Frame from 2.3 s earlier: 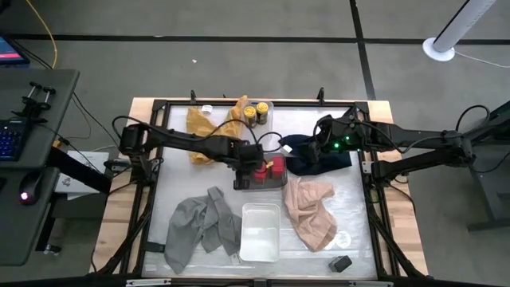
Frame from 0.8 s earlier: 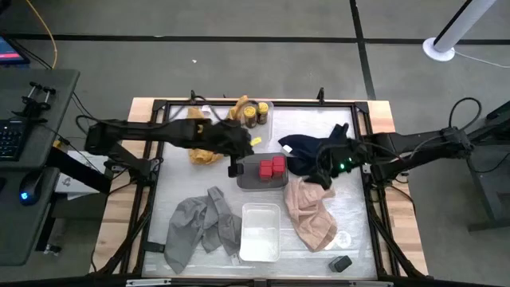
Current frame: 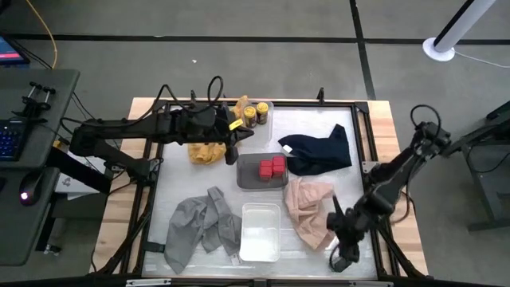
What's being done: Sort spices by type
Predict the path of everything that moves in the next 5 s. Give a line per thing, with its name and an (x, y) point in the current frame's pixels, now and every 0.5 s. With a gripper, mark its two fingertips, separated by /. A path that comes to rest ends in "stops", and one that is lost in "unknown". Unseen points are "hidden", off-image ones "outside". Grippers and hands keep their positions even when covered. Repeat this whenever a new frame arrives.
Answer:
robot's left gripper: (253, 131)/(253, 131) (252, 124)/(252, 124) (252, 123)/(252, 123) (252, 123)/(252, 123) (252, 123)/(252, 123) (251, 121)/(251, 121) (251, 120)/(251, 120) (251, 120)/(251, 120) (251, 120)/(251, 120) (228, 110)/(228, 110) (195, 110)/(195, 110)
robot's right gripper: (341, 253)/(343, 241) (351, 270)/(347, 254) (348, 271)/(343, 255) (342, 270)/(337, 254) (340, 270)/(335, 254) (338, 268)/(334, 253) (334, 265)/(329, 250) (342, 270)/(335, 255) (338, 269)/(331, 254) (335, 255)/(333, 249) (279, 218)/(280, 211)

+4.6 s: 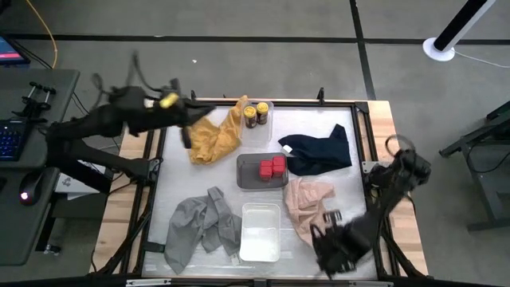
white plastic bin: (261, 232) (261, 232) (261, 230) (264, 222) stops
robot's left gripper: (216, 105)/(216, 105) (195, 112)/(195, 112) (195, 115)/(195, 115) (194, 111)/(194, 111) (194, 111)/(194, 111) (194, 110)/(194, 110) (204, 115)/(205, 118) (202, 182)/(200, 197) (168, 217)/(163, 236) (155, 235)/(152, 253) (154, 233)/(150, 251)
robot's right gripper: (334, 247)/(332, 240) (272, 215)/(272, 208) (268, 216)/(268, 210) (272, 203)/(273, 197) (274, 207)/(273, 198) (276, 206)/(276, 196) (283, 194)/(283, 184) (301, 176)/(302, 166) stops

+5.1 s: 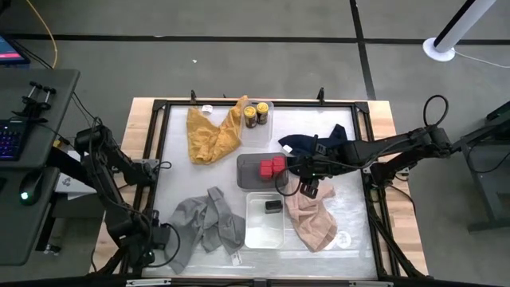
black spice tin: (155, 247) (158, 248) (202, 205) (254, 201) hidden hidden hidden hidden hidden (257, 206) (257, 206)
robot's left gripper: (154, 234)/(150, 252) (153, 247)/(152, 253) (187, 207)/(188, 211) (253, 192)/(253, 198) (252, 201)/(252, 206) (253, 202)/(253, 206) (257, 197)/(256, 207) (251, 189)/(249, 199) (235, 156)/(235, 157) (214, 142)/(214, 142) (204, 148)/(204, 148)
robot's right gripper: (300, 179)/(303, 170) (300, 179)/(304, 170) (300, 177)/(303, 168) (308, 181)/(312, 173) (313, 180)/(316, 171) (312, 179)/(316, 171) (311, 179)/(316, 170) (311, 179)/(315, 170) (324, 175)/(324, 174) (317, 181)/(317, 181) (312, 181)/(312, 181)

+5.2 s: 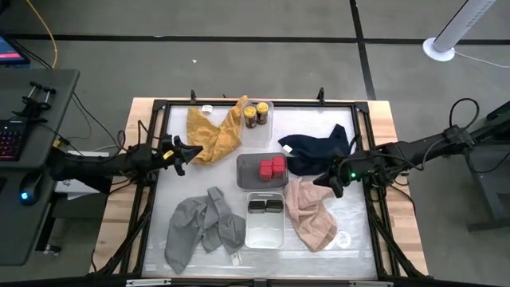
robot's right gripper: (312, 182)/(312, 182) (326, 187)/(326, 187) (329, 181)/(329, 181) (321, 179)/(321, 179) stops

